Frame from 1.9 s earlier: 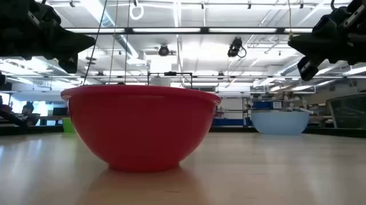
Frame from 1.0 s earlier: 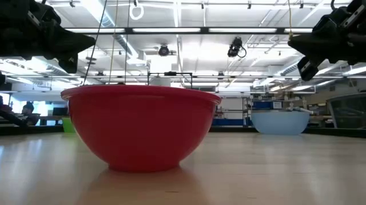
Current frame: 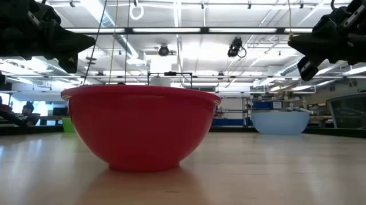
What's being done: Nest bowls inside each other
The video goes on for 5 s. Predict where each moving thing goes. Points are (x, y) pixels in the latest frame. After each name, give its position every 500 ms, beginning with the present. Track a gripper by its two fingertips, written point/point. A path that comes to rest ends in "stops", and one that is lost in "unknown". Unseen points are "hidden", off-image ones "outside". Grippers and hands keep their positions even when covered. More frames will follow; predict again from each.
light blue bowl: (280, 122) (280, 122) (280, 122) (280, 122) (280, 122) (280, 122) (280, 122) (269, 113) (240, 89) (211, 69) (184, 60)
robot's left gripper: (94, 42)/(93, 41) (95, 38)/(94, 36) (94, 42)/(94, 41) (98, 46)/(98, 44) (112, 53)/(115, 46) (119, 50)/(124, 40) (119, 67)/(126, 60) (116, 75)/(124, 69) (127, 69)/(135, 60) (158, 45)/(163, 33) (151, 55)/(158, 47)
robot's right gripper: (290, 42)/(288, 45) (290, 42)/(288, 45) (286, 41)/(284, 43) (288, 33)/(288, 35) (282, 78)/(282, 79) (292, 90)/(293, 90) (305, 110)/(311, 109) (300, 126)/(313, 125) (267, 104)/(268, 104) (230, 75)/(231, 75) (198, 60)/(199, 60)

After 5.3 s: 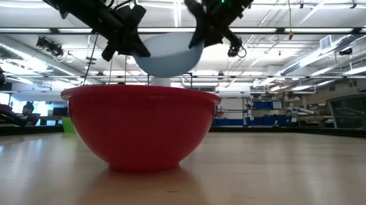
light blue bowl: (168, 55) (71, 33) (1, 20) hidden hidden hidden hidden hidden hidden hidden hidden
teal bowl: hidden hidden hidden hidden hidden hidden hidden (160, 73) (157, 44) (69, 27) (3, 18)
robot's left gripper: (147, 57)/(148, 56) (51, 49)/(51, 48) outside outside outside (51, 60)/(57, 52) (102, 61)/(110, 54) (127, 70)/(134, 66) (146, 57)/(149, 54) (94, 64)/(94, 64) outside
robot's right gripper: (190, 46)/(194, 49) outside/(204, 11) (192, 29)/(201, 39) (180, 68)/(190, 76) (191, 111)/(201, 116) (190, 115)/(194, 117) (183, 93)/(183, 94) (175, 52)/(175, 52) (176, 19)/(176, 19) outside/(192, 6) (201, 23)/(207, 31)

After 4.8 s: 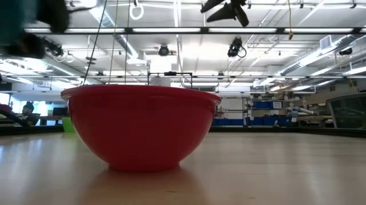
lime green bowl: (78, 125) (78, 125) (78, 125) (78, 125) (78, 125) (81, 118) (90, 100) (98, 82) (104, 72) hidden hidden
robot's left gripper: outside outside outside (44, 72)/(47, 67) (88, 95)/(95, 96) (88, 114)/(94, 116) (89, 122)/(89, 122) (105, 87)/(105, 87) (10, 39)/(10, 39) outside outside
robot's right gripper: (201, 14)/(207, 22) (192, 35)/(199, 43) (194, 36)/(200, 44) (196, 40)/(201, 47) (204, 48)/(210, 55) (204, 47)/(210, 54) (204, 46)/(211, 52) (186, 51)/(193, 58) (165, 65)/(172, 73) (172, 72)/(179, 79) (170, 68)/(176, 78)

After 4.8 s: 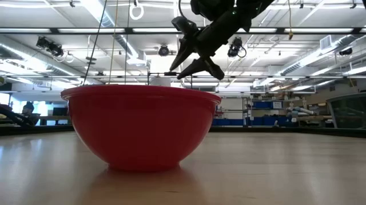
red bowl: (141, 127) (141, 127) (144, 126) (147, 111) (152, 80) (160, 66) (167, 72) hidden hidden hidden hidden
robot's left gripper: outside outside (97, 37)/(96, 22) (106, 44)/(106, 32) (121, 48)/(123, 38) (141, 58)/(147, 52) (142, 53)/(148, 46) (147, 66)/(153, 60) (122, 79)/(122, 78) outside outside
robot's right gripper: (170, 70)/(177, 78) (172, 58)/(174, 68) (167, 80)/(166, 95) (179, 136)/(181, 146) (165, 77)/(166, 78) (175, 71)/(176, 72) (181, 74)/(182, 75) (175, 70)/(176, 71) (163, 47)/(170, 54) (190, 35)/(198, 41) (193, 41)/(201, 48)

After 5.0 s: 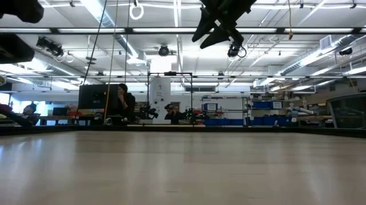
robot's left gripper: outside outside outside (121, 4)/(121, 3) (102, 28)/(102, 28) (98, 24)/(98, 24) (89, 30)/(89, 30) (97, 39)/(96, 39) (96, 49)/(96, 49) stops
robot's right gripper: (193, 41)/(201, 48) (195, 28)/(202, 37) outside outside outside (285, 12)/(285, 12) (290, 24)/(290, 24) (289, 31)/(288, 31) (288, 32)/(287, 33) stops

